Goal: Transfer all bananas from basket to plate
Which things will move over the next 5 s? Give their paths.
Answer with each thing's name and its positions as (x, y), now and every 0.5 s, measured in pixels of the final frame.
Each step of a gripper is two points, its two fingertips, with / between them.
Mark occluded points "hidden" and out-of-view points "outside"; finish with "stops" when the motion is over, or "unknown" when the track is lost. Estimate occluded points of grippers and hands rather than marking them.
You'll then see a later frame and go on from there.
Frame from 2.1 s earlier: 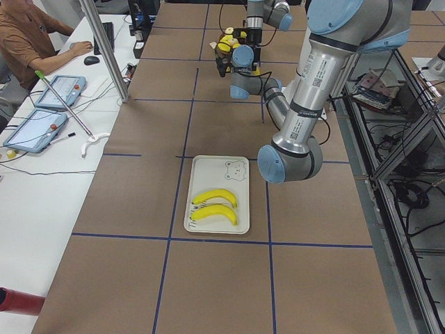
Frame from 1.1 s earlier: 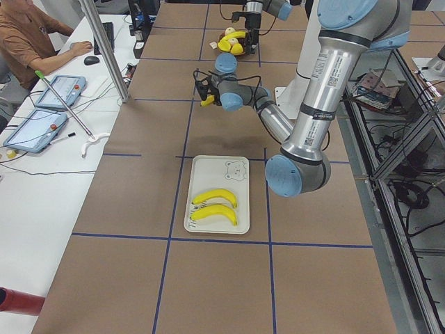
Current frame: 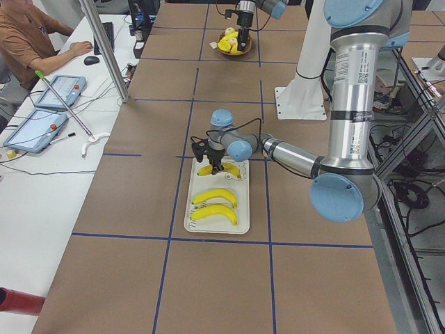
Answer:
dark yellow banana: (219, 170) (218, 173) (217, 177) stops
bright yellow banana: (234, 35) (234, 35) (234, 35) (234, 35) (234, 35) (234, 35) (234, 35) (234, 35) (232, 32) (225, 23) (219, 21)
robot's left gripper: (214, 174)/(212, 169) (212, 180)/(209, 175) (210, 180)/(205, 166) (210, 166)/(205, 149) (211, 156)/(206, 140) (211, 151)/(206, 135) (211, 150)/(206, 134) (211, 150)/(206, 134) (211, 150)/(206, 133) (211, 149)/(206, 133) (209, 135)/(204, 119)
robot's right gripper: (241, 52)/(238, 51) (241, 51)/(238, 51) (235, 45)/(234, 43) (234, 34)/(234, 30) (240, 30)/(237, 23) (244, 33)/(240, 25) (244, 36)/(240, 27) (244, 38)/(240, 30) (242, 35)/(241, 31) (236, 20)/(235, 16) (225, 22)/(224, 20)

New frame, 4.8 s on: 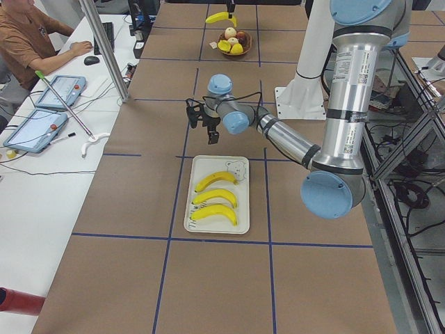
bright yellow banana: (221, 17) (226, 32) (240, 50) (251, 66) (255, 68) (255, 68) (254, 69) (238, 82) (224, 96) (221, 121) (218, 147)
robot's left gripper: (210, 143)/(205, 127) (208, 119)/(201, 102) (217, 94)/(211, 76) (225, 80)/(219, 62) (233, 75)/(228, 57) (235, 73)/(231, 59) (235, 68)/(233, 62) (233, 71)/(231, 65) (218, 103)/(216, 97) (210, 144)/(208, 139) (209, 162)/(206, 156)
robot's right gripper: (230, 19)/(229, 17) (225, 32)/(224, 31) (239, 55)/(239, 54) (251, 65)/(250, 64) (253, 66)/(252, 65) (254, 65)/(252, 65) (254, 64)/(252, 64) (255, 58)/(251, 59) (250, 54)/(246, 55) (244, 53)/(241, 53) (243, 53)/(240, 53)

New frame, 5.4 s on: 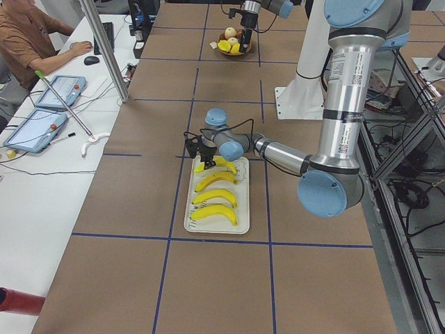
robot's left gripper: (206, 169)/(203, 163) (205, 161)/(200, 146) (196, 164)/(198, 148) (191, 203)/(197, 183) (196, 239)/(202, 214) (202, 246)/(207, 220) stops
robot's right gripper: (242, 53)/(240, 53) (234, 51)/(233, 48) (216, 40)/(215, 32) (203, 18)/(200, 11) (210, 7)/(208, 3) (216, 6)/(215, 2) outside outside stops

